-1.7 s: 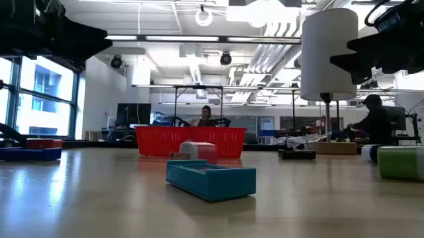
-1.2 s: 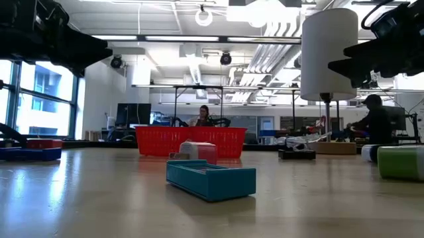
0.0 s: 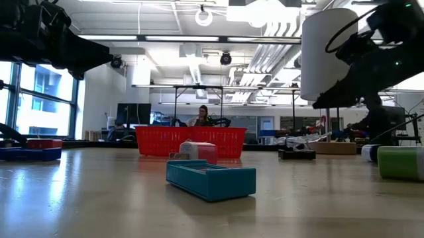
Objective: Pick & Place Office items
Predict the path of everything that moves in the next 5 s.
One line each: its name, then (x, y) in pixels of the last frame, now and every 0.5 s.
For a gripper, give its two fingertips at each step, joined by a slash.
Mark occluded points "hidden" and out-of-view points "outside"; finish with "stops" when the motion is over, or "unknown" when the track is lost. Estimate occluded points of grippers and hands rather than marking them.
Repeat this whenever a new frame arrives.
black USB drive: (297, 155) (297, 155) (304, 154) (311, 156) (313, 157) (313, 157) (314, 157) (315, 157) (315, 157) (316, 157) (319, 157)
robot's left gripper: (112, 60)/(108, 54) (112, 62)/(108, 57) (112, 63)/(108, 57) (112, 64)/(108, 58) (112, 64)/(108, 58) (112, 64)/(108, 58) (111, 64)/(107, 58) (111, 65)/(107, 58) (112, 81)/(108, 76) (112, 93)/(108, 89) (112, 92)/(108, 88)
robot's right gripper: (316, 104)/(312, 109) (308, 138)/(306, 138) (306, 153)/(301, 152) (308, 158)/(300, 156) (295, 143)/(295, 145) (303, 132)/(303, 139) (305, 148)/(306, 151) (301, 157)/(303, 159) (297, 165)/(298, 165) (300, 167)/(300, 166) (302, 168)/(302, 167)

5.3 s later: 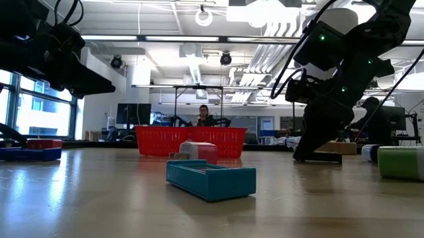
black USB drive: (321, 157) (321, 157) (321, 157) (321, 157) (321, 157) (321, 157) (322, 157) (323, 157) (298, 138) (263, 96) (251, 54)
robot's left gripper: (112, 92)/(108, 88) (112, 92)/(108, 88) (112, 92)/(108, 88) (112, 92)/(108, 88) (112, 92)/(108, 88) (112, 92)/(108, 88) (112, 92)/(108, 88) (112, 92)/(108, 88) (112, 86)/(107, 80) (119, 39)/(112, 26) (137, 28)/(130, 15)
robot's right gripper: (302, 168)/(301, 167) (304, 170)/(303, 168) (308, 171)/(307, 168) (308, 171)/(309, 169) (312, 173)/(314, 171) (318, 175)/(319, 173) (325, 178)/(323, 175) (319, 173)/(317, 171) (289, 146)/(287, 145) (232, 79)/(232, 79) (220, 16)/(218, 20)

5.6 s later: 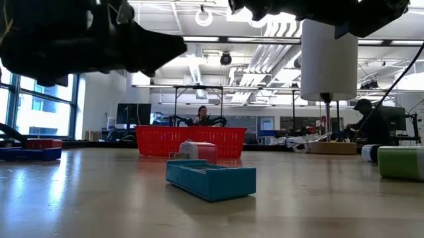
black USB drive: (236, 3) (238, 3) (241, 2) (244, 2) (246, 2) (246, 6) (233, 14) (233, 20) (233, 25) (233, 30) (229, 33)
robot's left gripper: (187, 48)/(184, 42) (190, 61)/(185, 55) (196, 72)/(188, 60) (235, 35)/(225, 15) (237, 22)/(223, 1) (237, 28)/(222, 8) (236, 30)/(218, 8) (230, 29)/(208, 3) (229, 35)/(207, 9) (227, 47)/(204, 22) (233, 63)/(218, 46)
robot's right gripper: outside outside outside outside outside outside outside outside outside outside/(212, 0) outside/(210, 0)

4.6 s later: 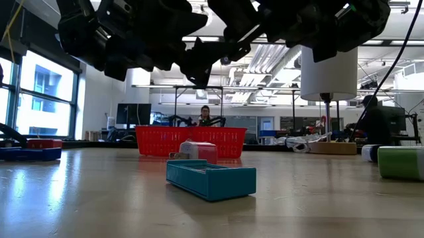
black USB drive: (233, 31) (229, 33) (225, 36) (220, 36) (213, 34) (215, 41) (216, 48) (217, 55) (215, 63) (212, 71) (213, 70)
robot's left gripper: (227, 47)/(204, 23) (234, 65)/(222, 51) (235, 51)/(235, 47) (240, 38)/(241, 27) (240, 34)/(242, 26) (239, 49)/(241, 46) (213, 73)/(219, 80) (215, 71)/(221, 77) (218, 70)/(225, 75) (217, 76)/(223, 81) (215, 75)/(221, 81)
robot's right gripper: outside/(212, 1) outside/(211, 6) (214, 9)/(208, 19) (211, 13)/(207, 22) (210, 12)/(206, 21) (213, 16)/(209, 30) (222, 36)/(223, 49) (219, 44)/(224, 55) (214, 50)/(223, 64) (203, 59)/(213, 70) (207, 64)/(212, 69)

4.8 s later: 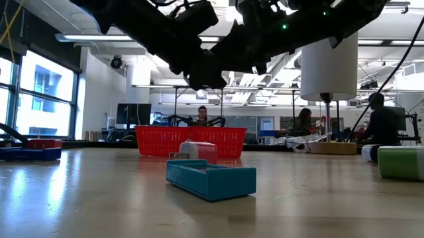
black USB drive: (212, 69) (215, 71) (227, 70) (245, 67) (262, 64) (254, 78) (250, 77) (242, 82) (238, 99) (230, 104) (218, 108)
robot's left gripper: (216, 75)/(222, 81) (215, 73)/(224, 81) (214, 73)/(223, 82) (202, 74)/(208, 83) (147, 79)/(145, 81) (131, 73)/(121, 71) (133, 83)/(125, 82) (132, 71)/(129, 63) (137, 66)/(133, 54) (135, 64)/(129, 50) (135, 63)/(129, 50)
robot's right gripper: (205, 61)/(212, 70) (209, 69)/(211, 71) (214, 68)/(216, 69) (241, 67)/(242, 67) (262, 63)/(263, 62) (254, 82)/(255, 82) (247, 67)/(248, 68) (242, 83)/(243, 84) (236, 103)/(237, 104) (231, 95)/(232, 95) (212, 112)/(214, 112)

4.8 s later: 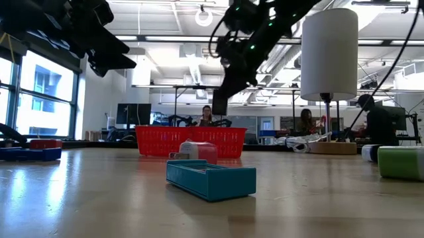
black USB drive: (220, 102) (214, 117) (210, 130) (211, 138) (212, 144) hidden hidden hidden hidden hidden hidden
robot's left gripper: (135, 63)/(129, 50) (133, 71)/(127, 59) (136, 77)/(131, 65) (134, 79)/(127, 65) (130, 76)/(122, 62) (130, 76)/(122, 62) (130, 77)/(121, 63) (99, 95)/(92, 90) (75, 112)/(82, 109) (76, 112)/(86, 107) (58, 118)/(78, 117)
robot's right gripper: (218, 101)/(220, 101) (208, 115)/(210, 115) (209, 130)/(210, 130) (209, 133)/(212, 133) (209, 134)/(213, 134) (208, 130)/(215, 129) (212, 94)/(218, 95) (224, 92)/(229, 94) (221, 90)/(228, 93) (225, 92)/(231, 94) (224, 92)/(231, 94)

